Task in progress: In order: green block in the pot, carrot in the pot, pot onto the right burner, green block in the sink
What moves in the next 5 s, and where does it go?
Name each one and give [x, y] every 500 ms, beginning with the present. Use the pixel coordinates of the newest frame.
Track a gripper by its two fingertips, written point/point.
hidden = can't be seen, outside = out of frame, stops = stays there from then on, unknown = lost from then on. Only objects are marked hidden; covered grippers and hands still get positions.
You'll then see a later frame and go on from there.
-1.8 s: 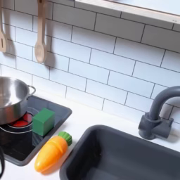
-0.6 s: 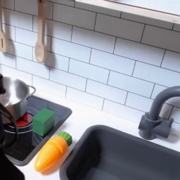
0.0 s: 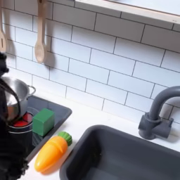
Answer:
black robot gripper: outside [0, 162]/[9, 174] [0, 145]/[18, 156] [0, 127]/[26, 138] [3, 116]/[33, 125] [8, 109]/[39, 118] [13, 105]/[41, 114] [19, 108]/[47, 117] [23, 107]/[50, 117] [26, 111]/[52, 119] [29, 115]/[55, 124]

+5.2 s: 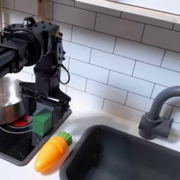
green block: [44, 122] [44, 122] [44, 122] [43, 123] [43, 123] [44, 114] [44, 97] [30, 80] [12, 72] [4, 86] [1, 93]
black robot gripper: [29, 116]/[55, 125] [28, 120]/[54, 130] [28, 125]/[53, 134] [31, 127]/[51, 134] [32, 128]/[50, 134] [33, 119]/[51, 125] [33, 102]/[52, 107] [20, 85]/[39, 90] [1, 76]/[21, 81] [0, 90]/[12, 95] [0, 95]/[7, 100]

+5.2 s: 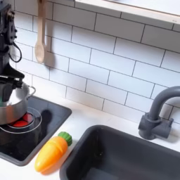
green block: [1, 95] [4, 101] [4, 101] [4, 102] stops
black robot gripper: [0, 97]/[5, 102] [0, 98]/[2, 103] [0, 104]/[0, 107] [0, 105]/[0, 108] [0, 107]/[1, 109] [0, 107]/[4, 109] [2, 107]/[21, 113] [12, 117]/[40, 129] [18, 129]/[46, 141] [22, 140]/[50, 151] [26, 147]/[54, 159]

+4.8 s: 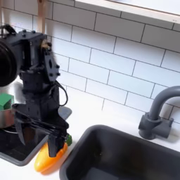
toy carrot: [53, 152] [53, 152] [53, 152] [52, 152] [51, 147] [47, 128] [39, 106] [31, 87] [20, 86] [10, 84] hidden
black robot gripper: [25, 145]/[53, 157] [28, 149]/[55, 163] [28, 154]/[54, 167] [31, 156]/[54, 168] [35, 152]/[55, 163] [32, 133]/[53, 143] [25, 110]/[46, 119] [17, 92]/[39, 100] [9, 90]/[29, 98] [2, 89]/[19, 96] [0, 91]/[15, 98]

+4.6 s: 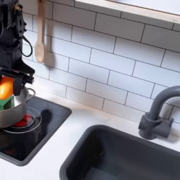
green block: [4, 103] [4, 103] [4, 103] [5, 103] [8, 107] [14, 115] [19, 120] [20, 121] stops
toy carrot: [8, 84] hidden hidden hidden hidden [1, 119] [4, 124] [5, 125] stops
steel pot: [10, 103] [10, 103] [10, 103] [10, 103] [12, 107] [15, 114] [18, 120] [19, 122] stops
black robot gripper: [0, 88]/[17, 95] [0, 92]/[15, 99] [0, 96]/[14, 103] [1, 102]/[11, 107] [6, 110]/[11, 112] [14, 118]/[19, 120] [19, 124]/[25, 127] [14, 119]/[28, 124] [3, 107]/[30, 116] [1, 106]/[26, 116] [0, 109]/[25, 118]

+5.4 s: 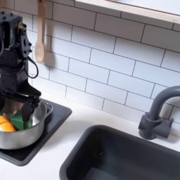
green block: [20, 120] [20, 120] [20, 120] [20, 120] [20, 121] [18, 122] [18, 120] [24, 111] [34, 101] [47, 100] [56, 107]
toy carrot: [5, 125] [5, 125] [5, 125] [5, 125] [4, 126] [4, 127] [5, 126] [7, 124] [10, 123] stops
black robot gripper: [0, 112]/[26, 121] [2, 114]/[28, 123] [4, 114]/[30, 122] [5, 115]/[30, 123] [6, 118]/[30, 125] [7, 120]/[28, 126] [9, 119]/[26, 124] [15, 110]/[32, 115] [23, 98]/[42, 104] [37, 96]/[55, 103] [47, 103]/[66, 110]

